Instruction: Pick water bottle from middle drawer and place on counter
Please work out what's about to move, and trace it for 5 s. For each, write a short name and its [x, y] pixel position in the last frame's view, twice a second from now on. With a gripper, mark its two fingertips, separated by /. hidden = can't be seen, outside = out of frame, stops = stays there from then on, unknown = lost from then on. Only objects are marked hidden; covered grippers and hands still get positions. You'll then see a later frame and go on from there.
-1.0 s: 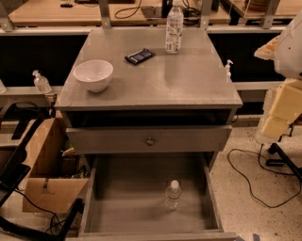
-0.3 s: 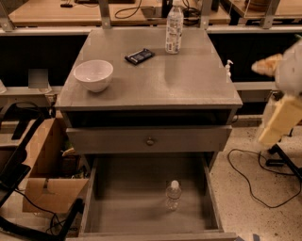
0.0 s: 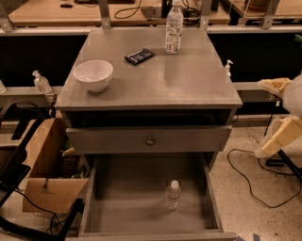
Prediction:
white gripper with yellow fingers: [258, 83]/[256, 154] [257, 88]/[258, 159] [252, 87]/[258, 161] [229, 118]/[229, 181] [218, 137]/[216, 194] [210, 148]/[207, 202] [196, 156]/[194, 208] [182, 164]/[180, 214] [165, 178]/[164, 213] [164, 180]/[163, 206] [164, 181]/[162, 199]

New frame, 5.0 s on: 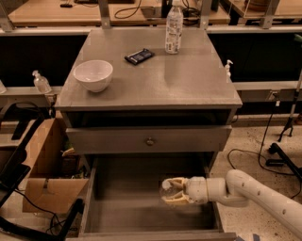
clear plastic water bottle: [169, 195] [191, 177] [207, 148] [219, 114] [221, 102] [222, 96] [226, 71] [226, 51] [218, 43] [208, 49] [205, 53]
white gripper with yellow fingers: [164, 181]/[162, 199] [186, 161]/[184, 181] [204, 130]/[199, 149] [216, 96]/[210, 113] [218, 85]/[211, 101] [220, 79]/[212, 93] [224, 56]/[217, 67] [223, 38]/[217, 46] [214, 31]/[209, 39] [204, 38]/[199, 45] [199, 43]/[194, 50]

